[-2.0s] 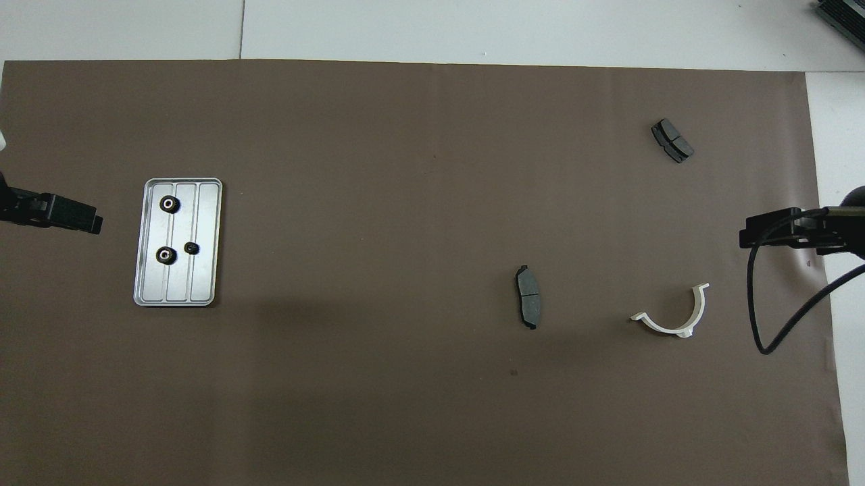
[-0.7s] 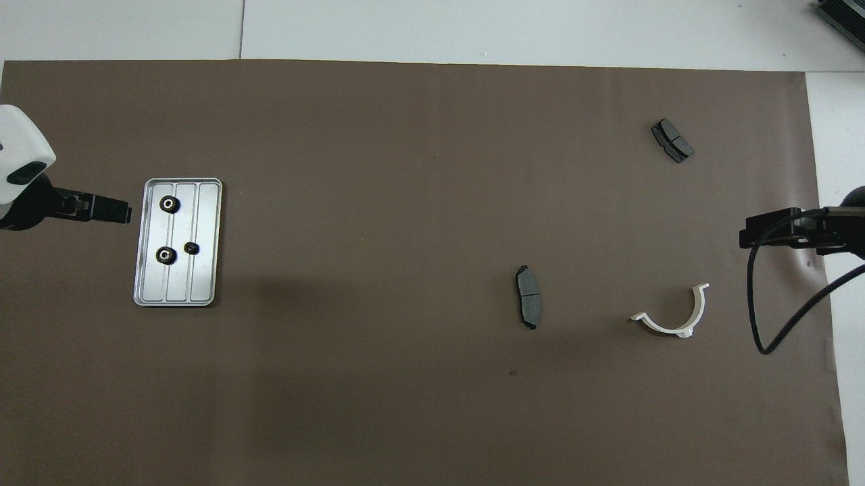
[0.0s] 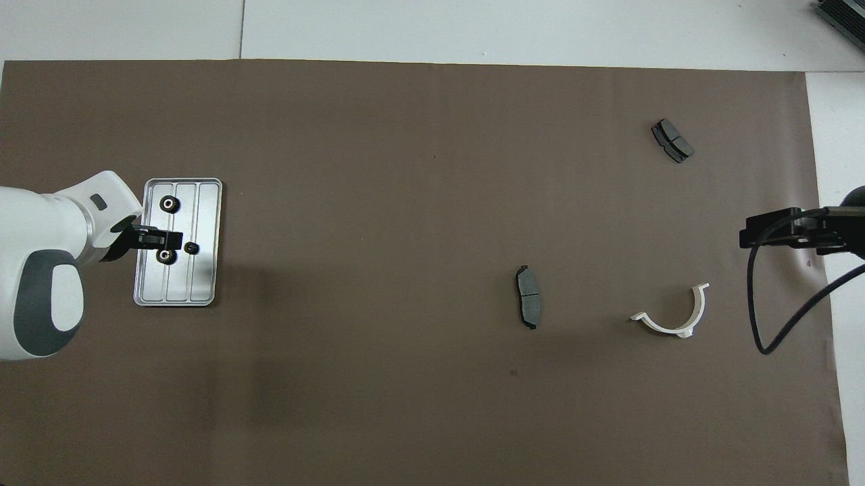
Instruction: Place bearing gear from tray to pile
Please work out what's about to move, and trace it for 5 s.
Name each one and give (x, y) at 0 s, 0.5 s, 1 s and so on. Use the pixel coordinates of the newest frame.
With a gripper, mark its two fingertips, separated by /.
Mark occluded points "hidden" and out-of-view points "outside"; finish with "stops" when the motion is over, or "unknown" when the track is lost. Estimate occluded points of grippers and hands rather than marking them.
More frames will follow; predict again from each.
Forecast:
small black bearing gear: (192, 248) (192, 248) (192, 248) (192, 248) (189, 247) hidden hidden hidden (415, 185) stops
robot's left gripper: (176, 237)/(133, 232) (196, 239)/(159, 235) (205, 241)/(170, 236) (201, 242)/(177, 239) (191, 240)/(179, 238) (243, 195)/(230, 193) (353, 184)/(341, 183) (409, 175)/(397, 174) (425, 169)/(396, 169) (393, 172)/(343, 173) (301, 205)/(248, 201)

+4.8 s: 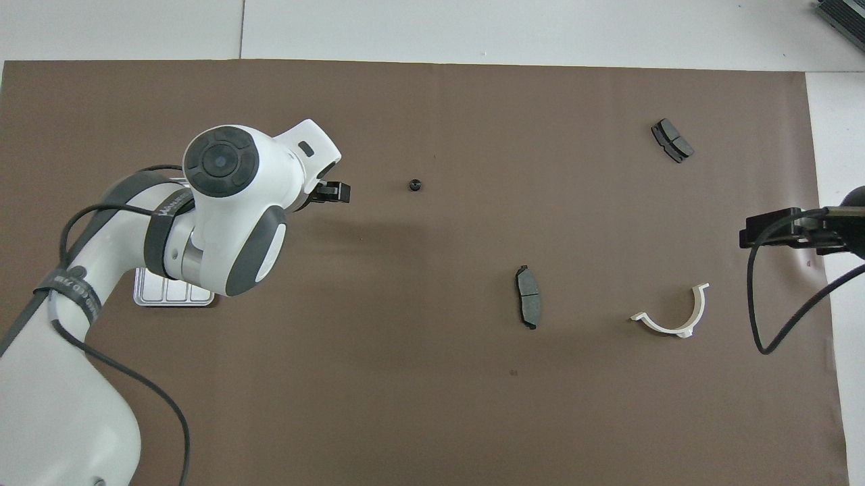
black bearing gear with silver centre: hidden (166, 255) (166, 255) (166, 255) (166, 255) (166, 255) (157, 240) hidden hidden hidden hidden
robot's left gripper: (333, 193)/(282, 190) (233, 212)/(180, 207) (192, 221)/(141, 221) (181, 239)/(135, 242) (183, 250)/(148, 253) (179, 254)/(156, 256) (167, 237)/(149, 237) (190, 201)/(171, 198) (246, 198)/(227, 195) (281, 185)/(263, 183) (354, 189)/(336, 188)
robot's right gripper: (819, 245)/(746, 239) (819, 245)/(746, 239) (819, 245)/(746, 239) (825, 228)/(751, 221) (688, 171)/(626, 169) (539, 151)/(487, 143) (445, 163)/(398, 165) (435, 171)/(398, 176) (429, 180)/(408, 184) (426, 178)/(415, 180) (516, 144)/(503, 145)

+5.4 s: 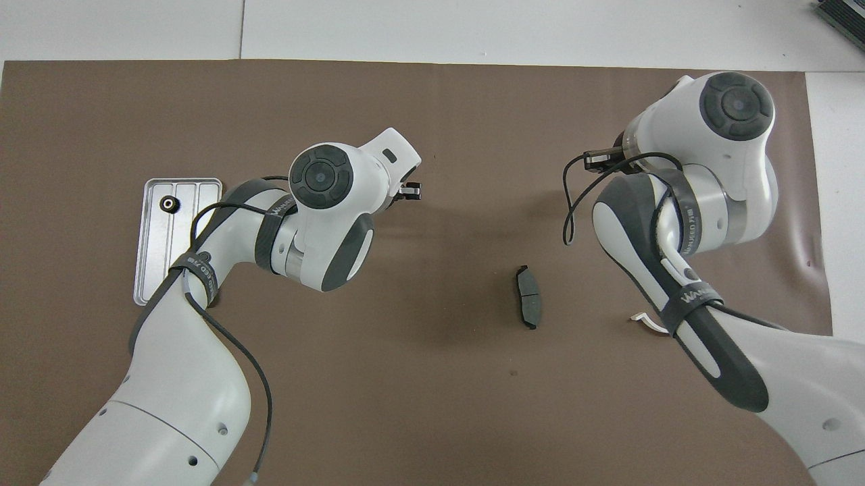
robot's left gripper: (400, 190)/(383, 189) (422, 189)/(405, 189) (441, 197)/(411, 199) (402, 182)/(354, 185) (277, 172)/(225, 174) (189, 168)/(138, 170) (178, 186)/(130, 189) (183, 203)/(147, 205) (176, 201)/(159, 202) (193, 176)/(174, 176) (306, 177)/(288, 177)
robot's right gripper: (615, 165)/(602, 166) (624, 172)/(612, 172) (612, 164)/(599, 164) (623, 151)/(577, 151) (503, 165)/(455, 165) (449, 191)/(404, 198) (441, 190)/(411, 198) (437, 197)/(410, 204) (436, 198)/(420, 202) (480, 177)/(463, 180) (635, 175)/(616, 178)

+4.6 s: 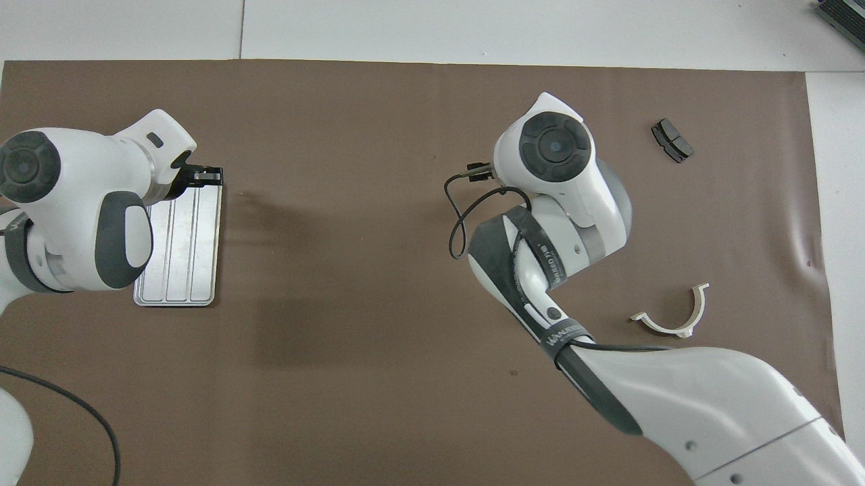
robot's left gripper: (221, 175)/(203, 174) (335, 179)/(317, 179) (404, 169)/(387, 171) (433, 163)/(416, 164) (460, 182)/(418, 183) (408, 162)/(359, 164) (286, 189)/(232, 186) (160, 201)/(100, 196) (103, 192)/(33, 185) (94, 213)/(22, 205) (90, 215)/(16, 206)
robot's right gripper: (520, 166)/(502, 169) (655, 184)/(637, 188) (675, 208)/(658, 211) (695, 199)/(651, 207) (686, 171)/(635, 172) (582, 164)/(531, 163) (480, 170)/(433, 169) (462, 179)/(418, 185) (456, 188)/(428, 193) (448, 190)/(432, 193) (518, 169)/(500, 171)

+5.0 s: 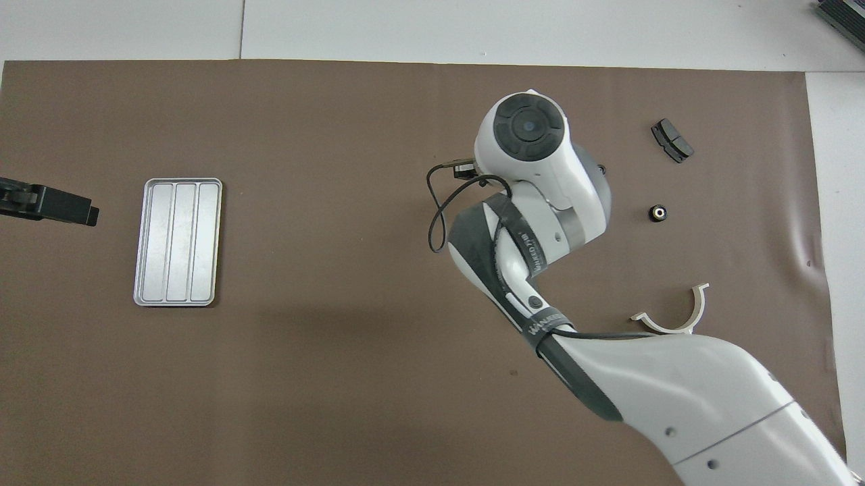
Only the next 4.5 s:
robot's right gripper: (507, 170)/(489, 172) (627, 213)/(608, 215) (632, 237)/(614, 238) (633, 233)/(602, 233) (697, 201)/(645, 196) (804, 207)/(737, 197) outside/(800, 209) (853, 223)/(778, 210) (854, 234)/(779, 223) (856, 232)/(781, 226)

